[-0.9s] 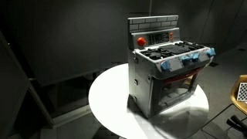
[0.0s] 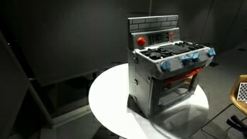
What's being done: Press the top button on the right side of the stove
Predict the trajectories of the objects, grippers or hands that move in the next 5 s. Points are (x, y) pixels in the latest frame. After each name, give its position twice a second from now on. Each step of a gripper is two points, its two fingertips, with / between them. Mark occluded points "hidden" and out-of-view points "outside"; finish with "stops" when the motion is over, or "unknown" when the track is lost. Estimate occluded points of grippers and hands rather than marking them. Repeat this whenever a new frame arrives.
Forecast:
black robot gripper: outside (236, 11)/(245, 12) (207, 14)/(218, 14) (193, 21)/(207, 20) (183, 26)/(198, 25) (179, 29)/(193, 28) (175, 32)/(189, 30) (173, 33)/(187, 32) stops

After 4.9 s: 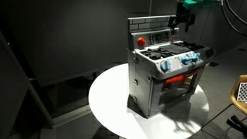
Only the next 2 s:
black robot gripper: (172, 34)/(186, 32) (176, 30)/(191, 28) (183, 26)/(198, 24) (199, 23)/(214, 20) (211, 20)/(226, 17)

